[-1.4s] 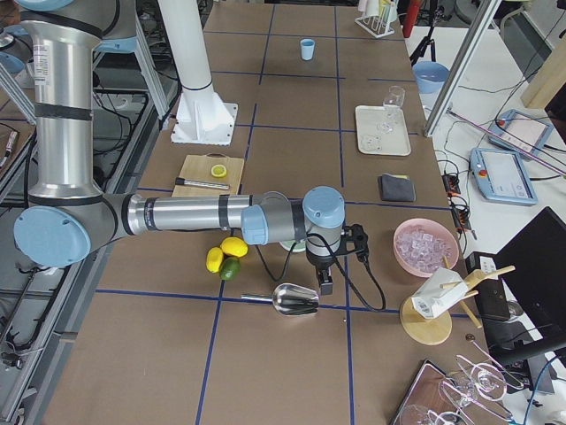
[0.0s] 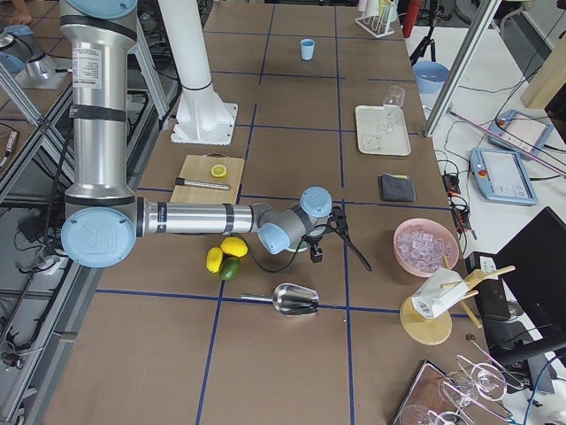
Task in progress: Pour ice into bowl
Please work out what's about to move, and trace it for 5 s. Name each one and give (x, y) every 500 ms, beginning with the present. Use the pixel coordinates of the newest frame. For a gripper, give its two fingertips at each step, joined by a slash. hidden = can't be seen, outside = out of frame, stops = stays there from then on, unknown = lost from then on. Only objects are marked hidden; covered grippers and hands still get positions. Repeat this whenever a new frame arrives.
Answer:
light green bowl: (296, 239) (297, 237) (301, 220) (313, 163) (326, 105) (320, 99) (313, 94) (309, 90) stops
robot's left gripper: (323, 2)/(319, 9) (323, 2)/(319, 9) (323, 2)/(319, 9) (323, 3)/(319, 9) (322, 4)/(319, 11) (322, 6)/(318, 12) (322, 6)/(318, 13) (324, 8)/(320, 14) (328, 8)/(322, 14) (336, 7)/(329, 13) (343, 10)/(335, 16)
robot's right gripper: (305, 233)/(313, 257) (306, 245)/(310, 257) (316, 236)/(316, 237) (329, 167)/(329, 168) (325, 116)/(325, 116) (310, 99)/(310, 100) (308, 97)/(307, 106) (324, 109)/(327, 124) (350, 167)/(362, 186) (336, 240)/(350, 267) (330, 253)/(340, 281)

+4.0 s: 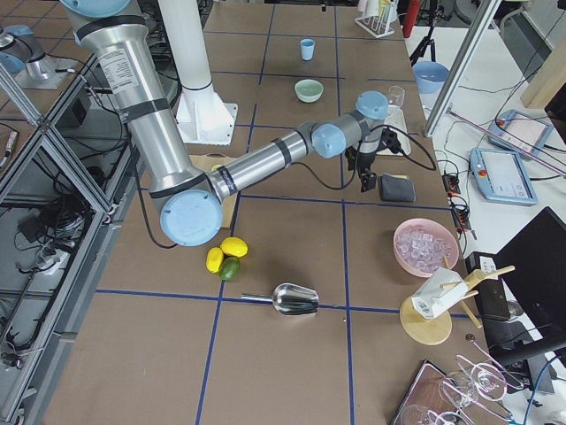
robot's left gripper: (328, 8)/(322, 14) (337, 7)/(330, 13) (343, 11)/(335, 17) (324, 31)/(318, 39) (307, 35)/(303, 42) (304, 35)/(300, 43) (300, 41)/(296, 49) (302, 47)/(298, 56) (305, 48)/(301, 57) (309, 49)/(306, 58) (310, 50)/(307, 59)
robot's right gripper: (350, 172)/(363, 192) (335, 243)/(348, 270) (330, 253)/(340, 281) stops

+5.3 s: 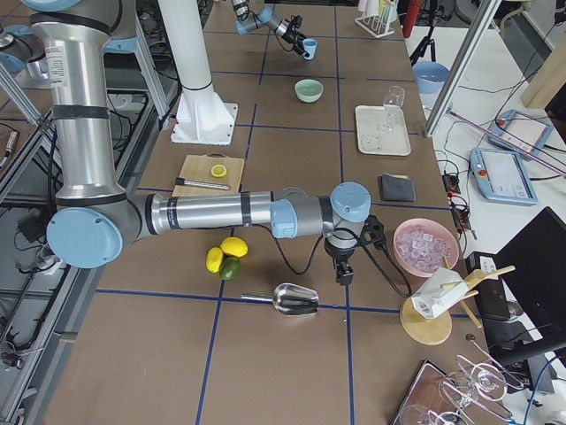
light blue cup: (309, 49) (310, 49) (310, 49) (312, 49) (314, 49) (316, 50) (320, 53) (324, 58) (322, 61) (318, 65) (315, 67)
robot's left gripper: (310, 49)/(308, 58) (311, 51)/(309, 59) (311, 52)/(309, 58) (313, 51)/(311, 57) (316, 50)/(312, 57) (320, 53)/(315, 59) (326, 55)/(320, 64) (332, 56)/(326, 67) (328, 63)/(322, 75) (322, 65)/(317, 74) (322, 64)/(318, 71)
robot's right gripper: (330, 251)/(339, 280) (330, 251)/(339, 280) (330, 251)/(339, 280) (329, 251)/(339, 279) (329, 252)/(339, 280) (327, 253)/(337, 282) (320, 255)/(329, 284) stops

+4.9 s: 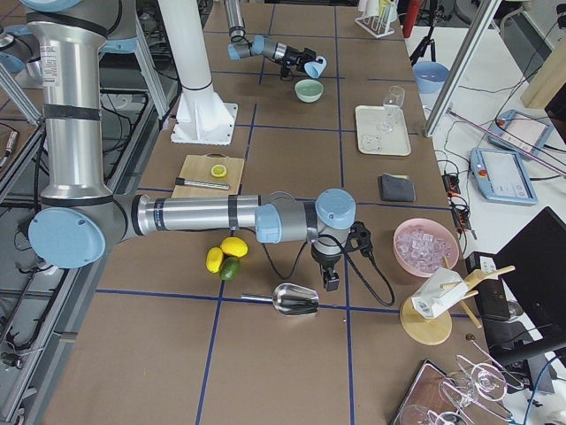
light blue cup: (315, 67) (315, 67) (314, 67) (313, 65) (310, 60) (306, 58) (303, 56) (303, 57) (305, 59) (308, 60) (312, 50)
robot's left gripper: (322, 65)/(317, 72) (320, 66)/(317, 71) (320, 66)/(316, 71) (320, 63)/(316, 70) (317, 59)/(313, 70) (312, 59)/(304, 72) (310, 58)/(301, 65) (308, 62)/(301, 62) (308, 70)/(301, 72) (313, 63)/(307, 67) (320, 41)/(317, 46)

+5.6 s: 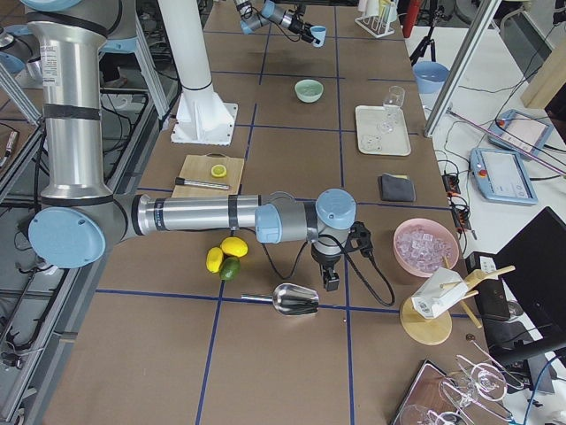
light blue cup: (317, 36) (314, 42) (311, 46) stops
robot's left gripper: (320, 39)/(319, 45) (318, 44)/(317, 49) (312, 50)/(311, 56) (311, 49)/(309, 57) (310, 46)/(306, 55) (313, 37)/(308, 46) (321, 26)/(314, 36) (325, 9)/(317, 20) outside/(324, 5) outside outside
robot's right gripper: (318, 257)/(327, 285) (317, 257)/(326, 286) (317, 257)/(325, 286) (316, 258)/(325, 286) (316, 258)/(325, 286) (316, 257)/(325, 286) (317, 256)/(326, 285) (318, 254)/(327, 282) (321, 247)/(330, 276) (325, 219)/(333, 246) (323, 161)/(328, 183)

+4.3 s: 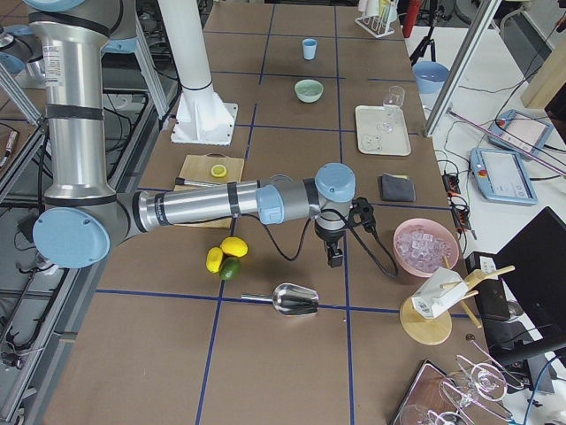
light green bowl: (309, 90) hidden hidden hidden (309, 90) (309, 91) (315, 94) (322, 98) (326, 115) (326, 175) (301, 223)
robot's left gripper: outside outside outside/(316, 1) stops
robot's right gripper: (323, 234)/(332, 262) (326, 183)/(332, 207) (318, 129)/(320, 149) (316, 102)/(316, 118) (317, 90)/(317, 105) (312, 91)/(311, 104) (309, 98)/(309, 102) (316, 95)/(316, 96) (328, 124)/(328, 125) (334, 184)/(334, 185) (308, 236)/(309, 236)

